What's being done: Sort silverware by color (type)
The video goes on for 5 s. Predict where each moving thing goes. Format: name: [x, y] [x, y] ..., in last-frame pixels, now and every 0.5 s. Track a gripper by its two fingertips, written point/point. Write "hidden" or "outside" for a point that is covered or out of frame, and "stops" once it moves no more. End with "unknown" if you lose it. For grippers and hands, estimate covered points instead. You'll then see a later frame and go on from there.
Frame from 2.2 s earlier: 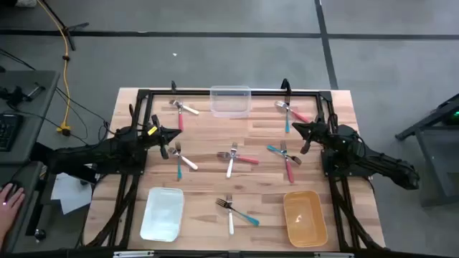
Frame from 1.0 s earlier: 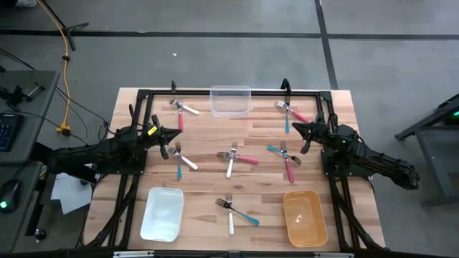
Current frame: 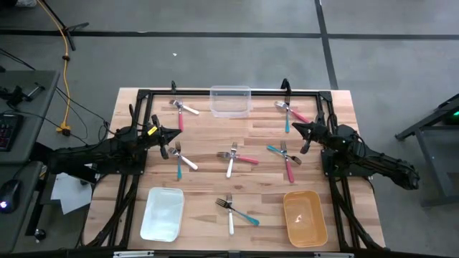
teal-handled fork: [284, 154] [284, 154] [284, 154] [284, 154] [284, 154] [284, 154] [284, 154] [285, 157] [288, 172] [292, 187] [283, 182]
robot's right gripper: [292, 124]/[292, 124] [292, 124]/[292, 124] [292, 128]/[292, 128] [296, 115]/[296, 115] [285, 123]/[286, 123] [281, 149]/[284, 145] [282, 157]/[284, 154] [283, 156]/[283, 155] [280, 149]/[280, 148] [279, 173]/[280, 172] [282, 209]/[282, 209]

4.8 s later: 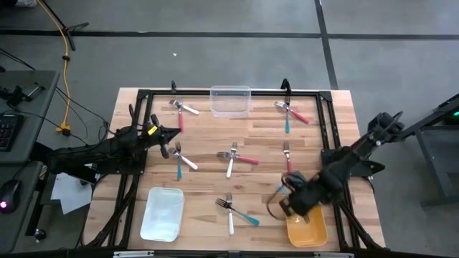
teal-handled fork: [294, 196] [266, 160] [237, 123] [231, 102] [232, 99] [231, 104] stops
robot's right gripper: [291, 203]/[292, 202] [253, 197]/[253, 196] [232, 126]/[232, 125] [228, 101]/[228, 101] [231, 100]/[231, 99] [230, 103]/[231, 101] [226, 99]/[226, 98] [199, 113]/[199, 113] [187, 120]/[187, 120] [186, 127]/[186, 127] [190, 132]/[190, 132]

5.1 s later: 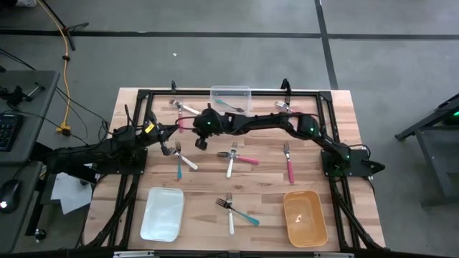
white-handled fork: [184, 158] [184, 158] [184, 158] [184, 158] [185, 157] [192, 153] [198, 148] [205, 144] [214, 143] [222, 142] [224, 141]
robot's left gripper: [180, 126]/[180, 126] [180, 126]/[180, 126] [187, 133]/[187, 133] [193, 147]/[193, 147] [188, 154]/[187, 158] [186, 156]/[184, 161] [191, 156]/[190, 157] [217, 153]/[217, 155] [221, 137]/[222, 139] [228, 135]/[229, 137] [228, 136]/[229, 138]
robot's right gripper: [193, 132]/[193, 132] [217, 135]/[217, 135] [244, 132]/[244, 132] [249, 137]/[249, 137] [248, 137]/[248, 137] [248, 137]/[248, 137] [249, 139]/[249, 139] [248, 153]/[248, 152] [238, 147]/[241, 139] [227, 140]/[231, 132] [237, 142]/[241, 133]

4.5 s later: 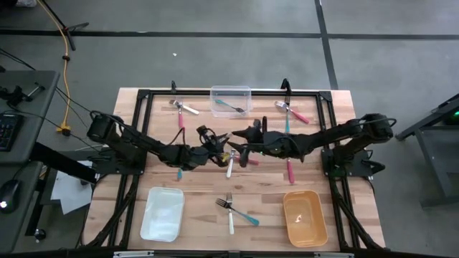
white-handled fork: [222, 142] [224, 141] [227, 140] [228, 140] [229, 140] [229, 140] [238, 147] [252, 157] [267, 167] [288, 205] [298, 206]
robot's right gripper: [227, 140]/[231, 132] [237, 142]/[241, 133] [239, 140]/[243, 132] [237, 139]/[239, 133] [237, 135]/[238, 134] [237, 136]/[240, 130] [236, 135]/[237, 133] [238, 136]/[238, 135] [262, 168]/[262, 167] [289, 210]/[288, 208] [296, 211]/[296, 209]

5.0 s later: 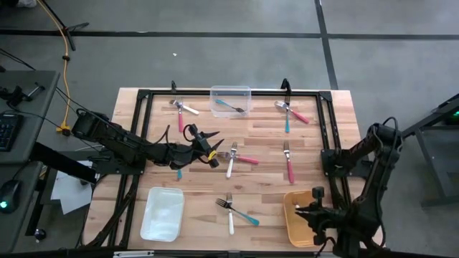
pink-handled fork: [238, 158] [238, 158] [238, 158] [238, 158] [238, 158] [238, 158] [238, 158] [238, 158] [238, 158] [238, 158] [243, 148]
robot's left gripper: [220, 133]/[224, 139] [220, 133]/[224, 139] [220, 133]/[224, 139] [220, 133]/[224, 139] [220, 133]/[223, 140] [222, 139]/[225, 144] [221, 144]/[222, 144] [214, 139]/[214, 139] [211, 139]/[211, 139] [211, 138]/[211, 138] [212, 135]/[212, 135]
robot's right gripper: [296, 211]/[296, 209] [294, 209]/[294, 206] [297, 214]/[298, 207] [305, 220]/[307, 213] [311, 221]/[313, 215] [282, 189]/[282, 189] [253, 182]/[253, 182] [240, 167]/[240, 164] [236, 159]/[237, 153] [237, 157]/[237, 155] [241, 149]/[241, 147]

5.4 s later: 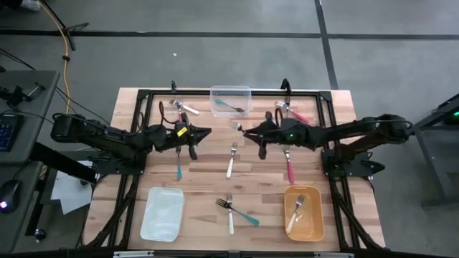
pink-handled fork: [244, 133] [242, 136] [241, 136] [240, 137] [239, 137] [239, 138] [220, 151] [188, 173] hidden hidden hidden
robot's left gripper: [211, 130]/[212, 131] [228, 132]/[229, 140] [241, 133]/[240, 143] [243, 130]/[243, 139] [245, 132]/[244, 141] [248, 135]/[248, 137] [234, 138]/[234, 139] [193, 161]/[193, 162] [177, 197]/[178, 197] [173, 206]/[173, 207] [167, 206]/[167, 206]
robot's right gripper: [243, 135]/[243, 133] [240, 136]/[240, 134] [240, 137]/[240, 135] [240, 137]/[240, 135] [240, 138]/[240, 135] [240, 138]/[240, 136] [239, 137]/[240, 129] [241, 138]/[241, 135] [242, 139]/[242, 139] [242, 142]/[242, 142] [242, 144]/[242, 144]

